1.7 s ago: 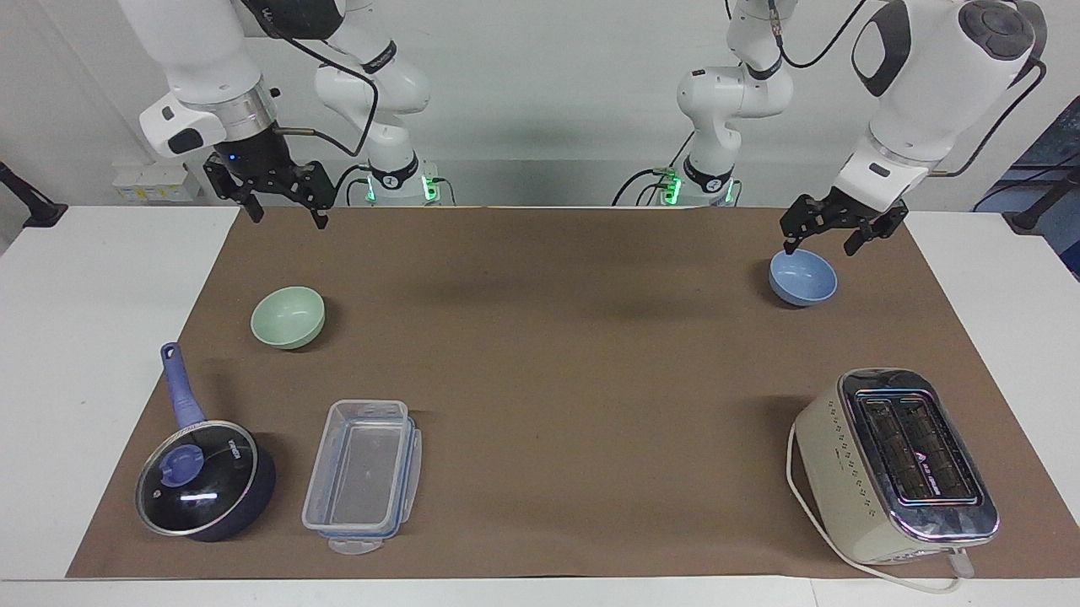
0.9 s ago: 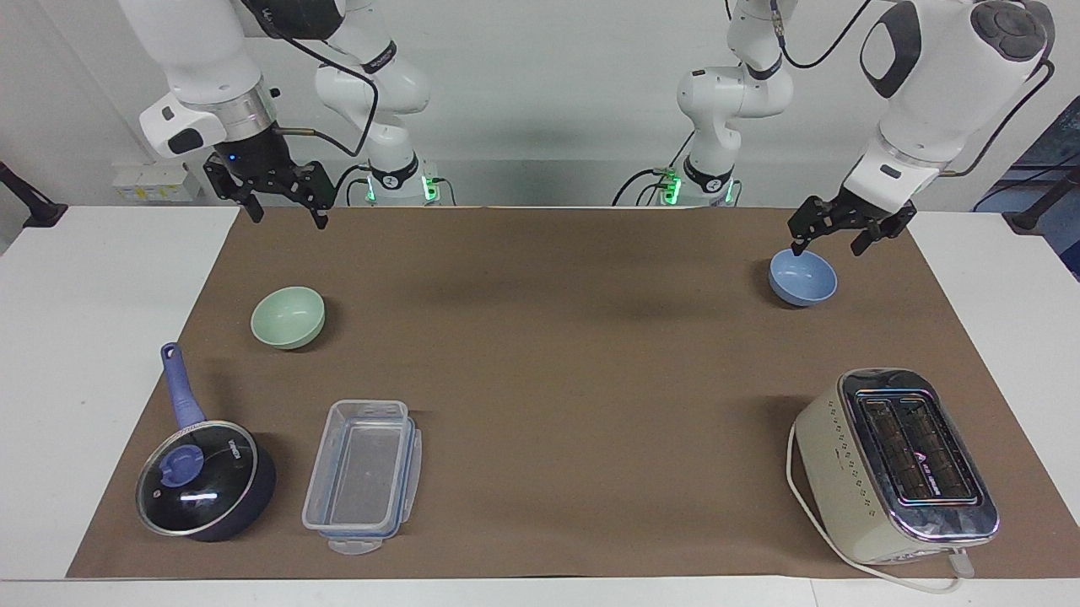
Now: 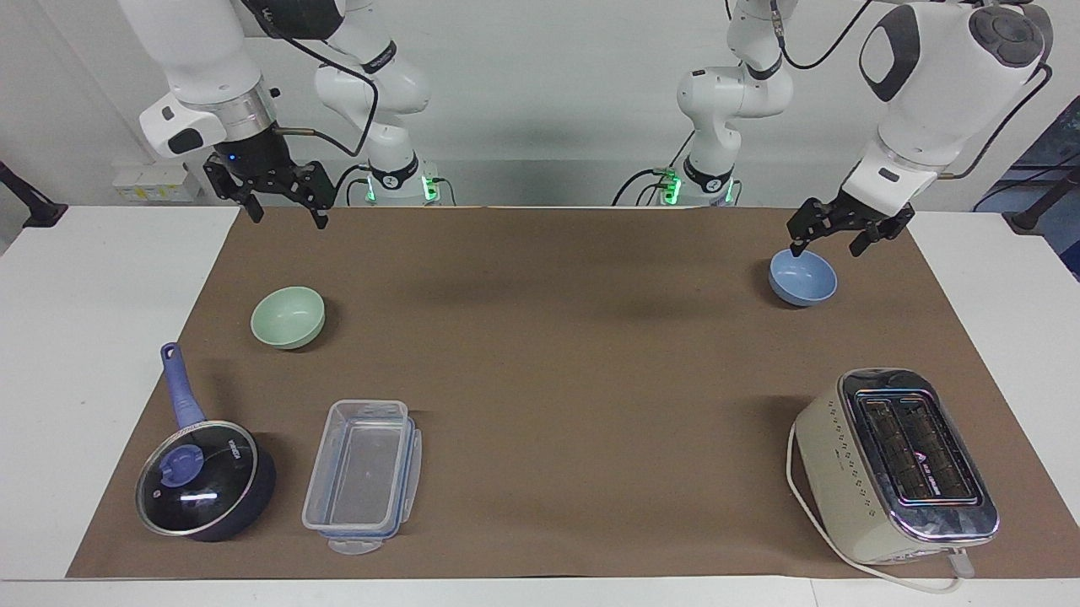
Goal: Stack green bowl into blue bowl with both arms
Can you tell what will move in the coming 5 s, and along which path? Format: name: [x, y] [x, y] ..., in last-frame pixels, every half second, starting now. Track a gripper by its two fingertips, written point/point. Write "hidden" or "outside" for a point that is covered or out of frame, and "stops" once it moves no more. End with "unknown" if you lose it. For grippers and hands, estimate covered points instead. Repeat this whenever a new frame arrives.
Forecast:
blue bowl: [803, 278] [803, 278] [803, 278] [803, 278] [803, 278] [803, 278] [798, 276] [801, 271] [741, 279] [681, 288] [631, 290]
robot's left gripper: [800, 252]/[855, 251] [811, 251]/[864, 248] [812, 251]/[866, 248] [843, 253]/[895, 253] [865, 252]/[913, 256] [825, 274]/[867, 278] [813, 284]/[825, 284] [830, 275]/[832, 275] [767, 286]/[770, 286] [658, 296]/[661, 296] [587, 287]/[592, 287]
robot's right gripper: [260, 217]/[320, 223] [260, 217]/[320, 223] [258, 220]/[318, 226] [258, 221]/[319, 227] [257, 222]/[318, 226] [238, 228]/[299, 233] [215, 268]/[271, 273] [215, 296]/[262, 302] [238, 308]/[280, 314] [244, 312]/[283, 317] [257, 316]/[276, 318]

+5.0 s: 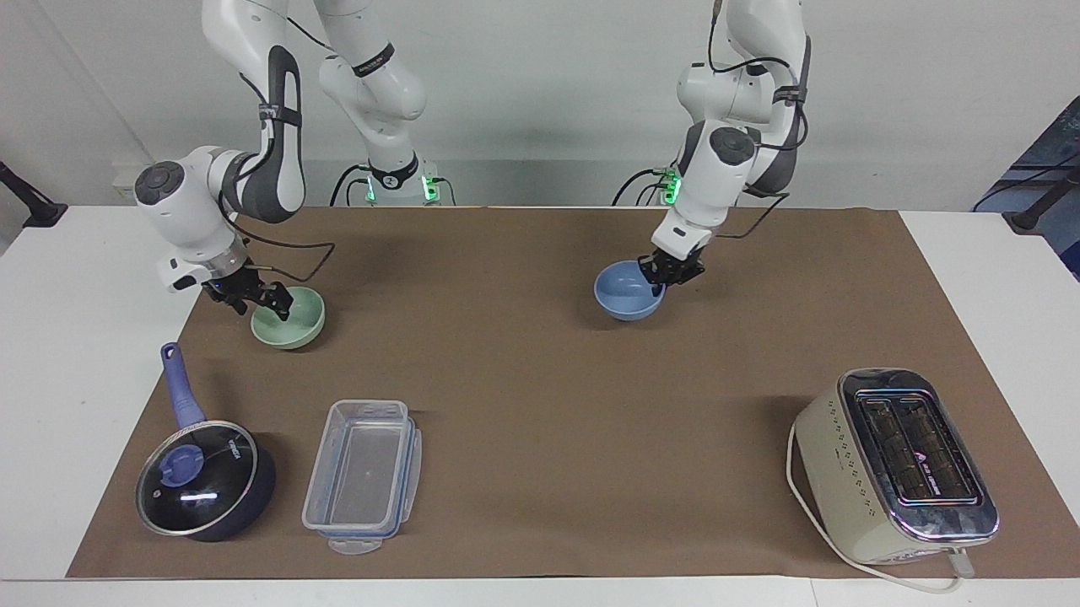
green bowl: [287, 317] [305, 301] [342, 279] [438, 252] [533, 256] [574, 272] [578, 278] stops
blue bowl: [629, 290] [598, 287] [575, 285] stops
robot's left gripper: [587, 287]/[592, 288] [618, 306]/[651, 304] [714, 296]/[760, 298] [793, 259]/[845, 261] [820, 230]/[877, 230] [825, 222]/[883, 222] stops
robot's right gripper: [258, 316]/[275, 318] [266, 313]/[268, 313] [308, 274]/[310, 274] [413, 257]/[415, 256] [503, 262]/[506, 261] [538, 277]/[540, 276] [545, 285]/[554, 283] [512, 280]/[555, 274] [425, 249]/[476, 249] [313, 233]/[370, 237] [273, 218]/[334, 226]

